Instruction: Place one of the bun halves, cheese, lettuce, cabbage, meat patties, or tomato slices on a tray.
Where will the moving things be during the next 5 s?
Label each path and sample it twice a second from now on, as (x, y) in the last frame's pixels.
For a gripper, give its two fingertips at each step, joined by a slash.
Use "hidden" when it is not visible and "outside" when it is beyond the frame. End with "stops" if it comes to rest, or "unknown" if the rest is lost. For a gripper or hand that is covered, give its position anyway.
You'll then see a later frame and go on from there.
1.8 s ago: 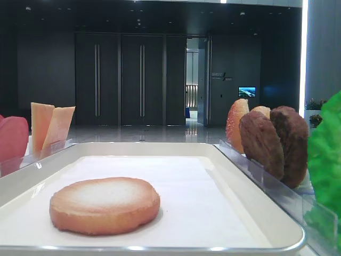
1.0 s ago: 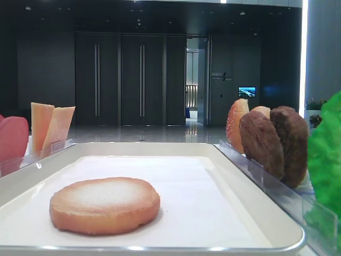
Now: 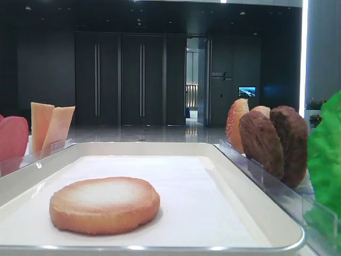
green lettuce leaf: (331, 156) (331, 156) (331, 156) (331, 156) (331, 156) (326, 142) (293, 74) (205, 14) (72, 24) (38, 78) (43, 113)
robot's right gripper: outside outside outside outside outside outside outside outside outside (57, 35)/(60, 38) (75, 94)/(77, 96)

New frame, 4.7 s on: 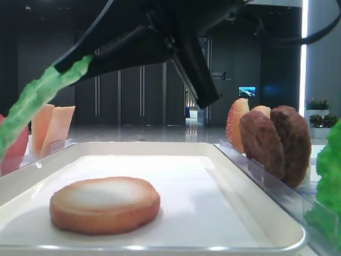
green lettuce leaf: (36, 101) (46, 119) (56, 137) (67, 154) (84, 168) (101, 182) (107, 190) stops
robot's right gripper: (54, 71)/(56, 74) (86, 98)/(88, 100) (89, 106)/(91, 108) (93, 126)/(94, 128) (114, 145)/(116, 147) (129, 159)/(139, 166) (103, 121)/(150, 158) (157, 49)/(201, 91) (337, 51)/outside outside outside

